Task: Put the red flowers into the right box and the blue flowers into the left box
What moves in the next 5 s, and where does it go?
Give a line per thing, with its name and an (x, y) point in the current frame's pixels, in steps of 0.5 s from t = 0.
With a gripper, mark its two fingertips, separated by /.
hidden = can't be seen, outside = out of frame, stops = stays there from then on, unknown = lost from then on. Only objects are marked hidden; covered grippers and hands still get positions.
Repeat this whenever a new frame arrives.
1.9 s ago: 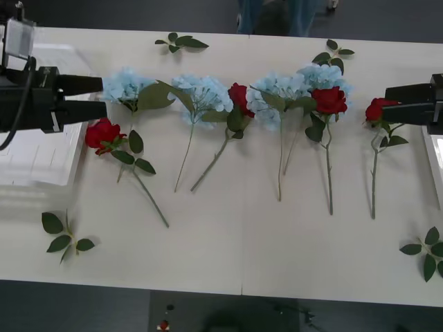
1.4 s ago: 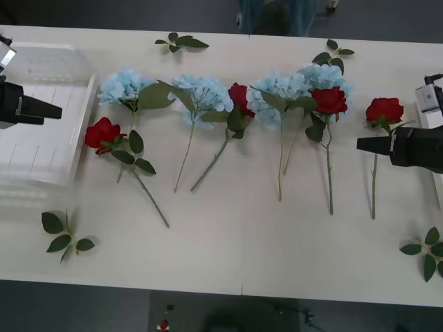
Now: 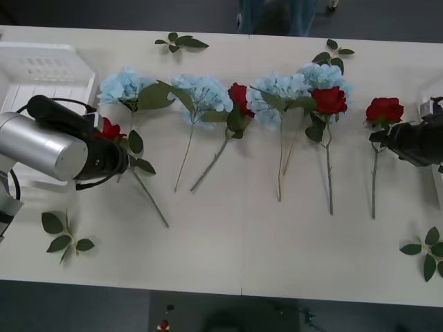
red rose with oval leaves: (125, 163) (125, 163) (120, 163) (113, 162) (105, 160) (113, 167) (113, 167) (113, 167) (116, 169) (133, 149) (142, 112)
blue hydrangea: (133, 111) (133, 111) (127, 107) (117, 101) (107, 95) (125, 114) (123, 116) (123, 116) (127, 117) (136, 118) (136, 118)
robot's left gripper: (133, 162)/(98, 169) (139, 164)/(102, 168) (144, 163)/(116, 167) (133, 160)/(132, 160) (108, 158)/(107, 158) (113, 158)/(89, 161) (123, 175)/(88, 177) (125, 177)/(113, 178) (120, 175)/(120, 175) (134, 157)/(134, 157) (92, 114)/(92, 114)
robot's right gripper: (373, 139)/(398, 155) (367, 137)/(380, 145) (376, 138)/(376, 138) outside outside outside outside (394, 119)/(426, 132) (337, 138)/(366, 147) (316, 134)/(332, 137) (327, 132)/(327, 132)

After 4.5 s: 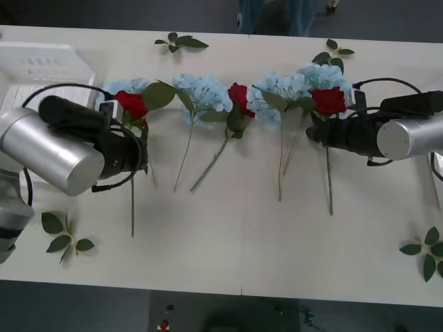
red rose with oval leaves: (133, 149) (142, 112) (152, 74) (174, 63) (200, 59) (223, 56) (235, 57) (247, 58) (259, 59) (272, 54) (285, 49)
robot's left gripper: (134, 157)/(134, 157) (92, 114)/(92, 114) (151, 78)/(150, 78) (149, 98)/(149, 98) (153, 84)/(153, 84) (227, 56)/(227, 56) (247, 58)/(247, 58) (257, 78)/(257, 78) (259, 74)/(259, 74) (259, 74)/(259, 74) (237, 75)/(231, 75)
robot's right gripper: (316, 134)/(332, 137) (327, 132)/(327, 132) (324, 119)/(344, 123) (363, 106)/(389, 105) (358, 154)/(365, 125) (328, 179)/(330, 138) (278, 174)/(282, 137) (256, 171)/(262, 135) (244, 170)/(253, 137) (236, 153)/(238, 148) (238, 147)/(238, 147)

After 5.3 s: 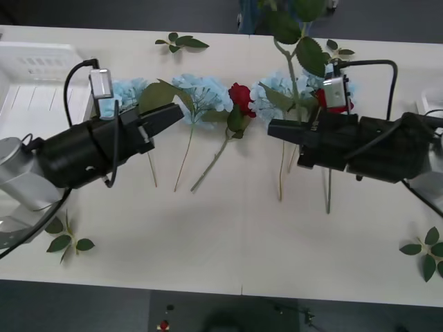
red rose with oval leaves: (293, 46) (439, 35) hidden hidden hidden (440, 127) stops
red rose: (332, 136) (332, 136) (332, 136) (332, 136) (332, 136) (331, 137) (328, 137) (337, 128) (364, 106) hidden hidden
blue hydrangea: (136, 118) (136, 118) (136, 118) (136, 118) (136, 118) (139, 112) (144, 98) (111, 73) (21, 32) (11, 63) (21, 112)
robot's left gripper: (176, 111)/(173, 108) (101, 112)/(95, 109) (133, 114)/(108, 119) (163, 128)/(130, 130) (151, 130)/(117, 131) (153, 145)/(123, 144) (144, 151)/(138, 150) (144, 89)/(144, 89) (19, 82)/(18, 82) outside (8, 107)/outside
robot's right gripper: (272, 124)/(272, 124) outside outside outside outside (343, 137)/(368, 142) (309, 130)/(338, 133) (309, 134)/(318, 135) (344, 109)/(345, 109) outside outside

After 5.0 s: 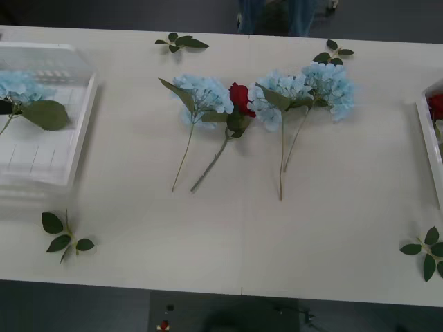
blue hydrangea: (197, 118) (197, 118) (197, 118) (197, 118) (193, 107) (189, 94) (184, 80) hidden hidden (26, 86) (40, 100)
blue hydrangea: (320, 103) (320, 103) (320, 103) (320, 103) (320, 104) (320, 104) (320, 105) (328, 90) (337, 75) (324, 65) (271, 63)
blue hydrangea: (280, 119) (280, 119) (280, 119) (280, 119) (281, 117) (283, 115) (285, 113) stops
robot's left gripper: (8, 107)/outside (126, 106)/(86, 89) (191, 134)/(159, 122) (204, 143)/(175, 129) (206, 128)/(187, 118) (194, 135)/(182, 129) (176, 102)/(176, 102) (69, 75)/(68, 75) outside outside (27, 66)/outside
robot's right gripper: outside outside (379, 128)/(407, 150) (302, 108)/(331, 127) (291, 104)/(319, 121) (306, 112)/(322, 120) (312, 115)/(313, 115) (317, 97)/(317, 98) (349, 82)/(349, 82) (330, 90)/(330, 90) (278, 93)/(278, 93)

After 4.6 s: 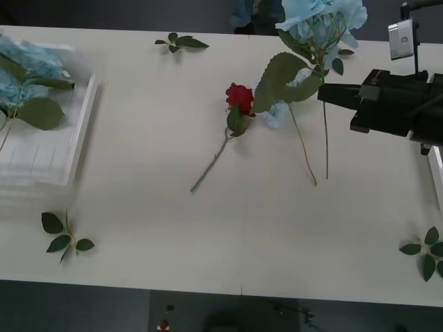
blue hydrangea: (26, 86) (44, 103) stops
blue hydrangea: (316, 65) (260, 62) (239, 57) (226, 64) (220, 62) (217, 61) (219, 61) (184, 56) (96, 40) (8, 24) hidden
robot's left gripper: outside (56, 79)/(23, 69) (151, 142)/(137, 118) (209, 163)/(197, 130) (229, 185)/(224, 148) (252, 163)/(246, 126) (257, 148)/(256, 141) (253, 137)/(253, 137) (172, 99)/(172, 99) (48, 90)/(48, 90) outside
robot's right gripper: (320, 89)/(320, 89) (266, 97)/(266, 96) (242, 82)/(242, 82) (230, 93)/(230, 93) (228, 89)/(228, 89) (221, 90)/(221, 90) (221, 90)/(221, 90) (216, 98)/(225, 82) (213, 106)/(231, 77) (279, 118)/(300, 112) (278, 112)/(305, 117)

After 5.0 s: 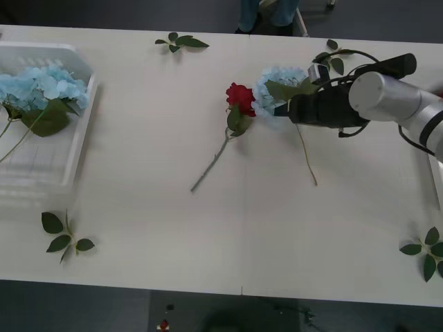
blue hydrangea: hidden (8, 93) (11, 93) (12, 93) (14, 89) stops
blue hydrangea: (287, 111) (282, 111) (307, 86) (312, 84) (296, 82) (276, 72) (273, 69) stops
robot's left gripper: outside outside (25, 102)/outside (144, 87)/(113, 79) (135, 120)/(121, 105) (164, 155)/(159, 122) (222, 168)/(215, 134) (259, 171)/(247, 138) (280, 180)/(267, 151) (302, 156)/(290, 134) (295, 145)/(295, 144)
robot's right gripper: (278, 112)/(305, 117) (268, 116)/(280, 118) (283, 101)/(283, 101) (308, 102)/(308, 102) (273, 106)/(274, 106) (256, 93)/(256, 92) stops

